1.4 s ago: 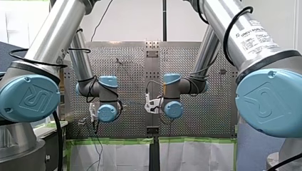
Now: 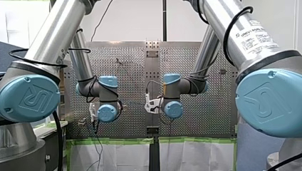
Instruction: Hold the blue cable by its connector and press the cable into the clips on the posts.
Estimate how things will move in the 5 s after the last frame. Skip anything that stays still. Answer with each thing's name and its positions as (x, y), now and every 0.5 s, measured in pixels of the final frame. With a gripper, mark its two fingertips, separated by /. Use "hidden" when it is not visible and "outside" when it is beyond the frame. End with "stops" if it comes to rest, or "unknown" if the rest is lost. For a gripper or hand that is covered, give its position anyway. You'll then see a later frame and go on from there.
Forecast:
blue cable with connector: (112, 118) (112, 118) (112, 118) (112, 118) (112, 118) (112, 118) (112, 118) (112, 119) (111, 122) (111, 123) (111, 125)
left gripper: (120, 104)/(120, 107) (120, 104)/(120, 107) (120, 104)/(120, 107) (120, 104)/(120, 107) (120, 104)/(120, 107) (120, 104)/(120, 107) (120, 104)/(120, 107) (119, 105)/(119, 108) (117, 112)/(117, 114) stops
right gripper: (165, 103)/(165, 106) (165, 103)/(165, 106) (165, 103)/(165, 106) (165, 103)/(165, 106) (165, 103)/(165, 106) (165, 103)/(165, 106) (165, 103)/(165, 106) (165, 103)/(165, 106) (165, 104)/(165, 106) (165, 106)/(165, 109) (165, 113)/(165, 116)

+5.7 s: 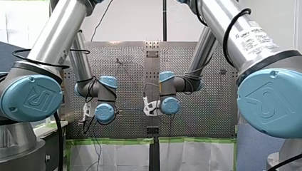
blue cable with connector: (109, 121) (109, 116) (108, 110) (108, 103) (107, 100) (107, 97) (106, 95) (105, 94) (105, 92) (105, 94) (105, 95)
left gripper: (115, 109)/(115, 112) (116, 99)/(116, 102) (116, 90)/(116, 93) (115, 79)/(115, 82) (115, 71)/(115, 73) (115, 63)/(115, 66) (113, 60)/(113, 63) (112, 55)/(112, 58) (112, 48)/(112, 51) (112, 53)/(112, 56) (113, 57)/(113, 60)
right gripper: (161, 107)/(161, 110) (155, 97)/(155, 100) (152, 84)/(152, 86) (151, 74)/(151, 77) (150, 69)/(150, 72) (149, 64)/(149, 67) (148, 62)/(148, 65) (149, 60)/(149, 63) (148, 61)/(148, 64) (147, 58)/(147, 61) (146, 56)/(146, 59)

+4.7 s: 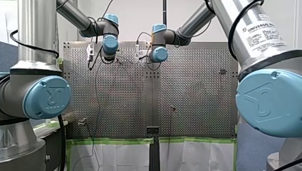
left gripper: (113, 55)/(113, 58) (113, 58)/(113, 60) (113, 59)/(113, 62) (112, 58)/(112, 61) (112, 58)/(112, 61) (111, 59)/(111, 62) (111, 60)/(111, 63) (110, 61)/(110, 64) stops
right gripper: (147, 57)/(147, 60) (146, 56)/(146, 59) (145, 59)/(145, 62) (145, 59)/(145, 62) (147, 59)/(147, 62) (150, 62)/(150, 65) (153, 62)/(153, 65) (155, 62)/(155, 65) (155, 62)/(155, 65) (153, 62)/(153, 65) (152, 62)/(152, 65)

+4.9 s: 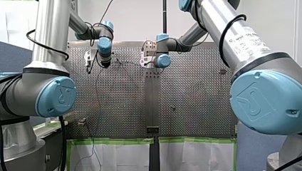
left gripper: (108, 64)/(110, 66) (112, 60)/(114, 62) (115, 58)/(118, 59) (115, 58)/(117, 60) (114, 59)/(117, 60) (118, 60)/(120, 61) (123, 60)/(124, 62) (125, 60)/(126, 63) (127, 60)/(128, 63) stops

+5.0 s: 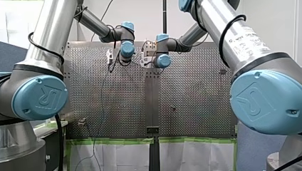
blue cable with connector: (107, 98) (107, 98) (107, 98) (107, 98) (107, 98) (108, 98) (109, 97) (111, 98) (112, 98) (114, 99) (117, 100)
left gripper: (128, 61)/(129, 63) (128, 61)/(129, 63) (128, 61)/(129, 63) (129, 61)/(130, 63) (129, 61)/(130, 63) (131, 64)/(132, 66) (133, 71)/(133, 73) (135, 80)/(136, 83) (138, 86)/(138, 89) (141, 92)/(142, 94) (147, 98)/(147, 101)
right gripper: (152, 62)/(152, 65) (152, 62)/(152, 65) (152, 62)/(152, 65) (152, 62)/(152, 65) (152, 62)/(152, 65) (155, 67)/(155, 69) (159, 74)/(159, 77) (162, 82)/(162, 85) (167, 91)/(167, 94) (172, 99)/(172, 102) (177, 109)/(177, 112)

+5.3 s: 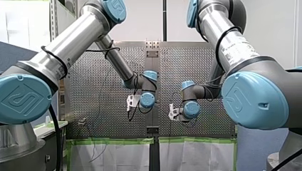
blue cable with connector: (118, 100) (119, 100) (121, 100) (122, 100) (124, 100) stops
left gripper: (150, 102)/(150, 104) (154, 104)/(154, 106) (159, 106)/(159, 108) (163, 108)/(163, 110) (165, 110)/(165, 112) (166, 110)/(166, 112) (168, 109)/(168, 112) (169, 110)/(169, 112) (170, 111)/(170, 113) (168, 111)/(168, 113) (169, 108)/(169, 111)
right gripper: (181, 117)/(181, 120) (185, 114)/(185, 117) (190, 112)/(190, 115) (194, 110)/(194, 113) (194, 109)/(194, 112) (194, 109)/(194, 112) (194, 108)/(194, 110) stops

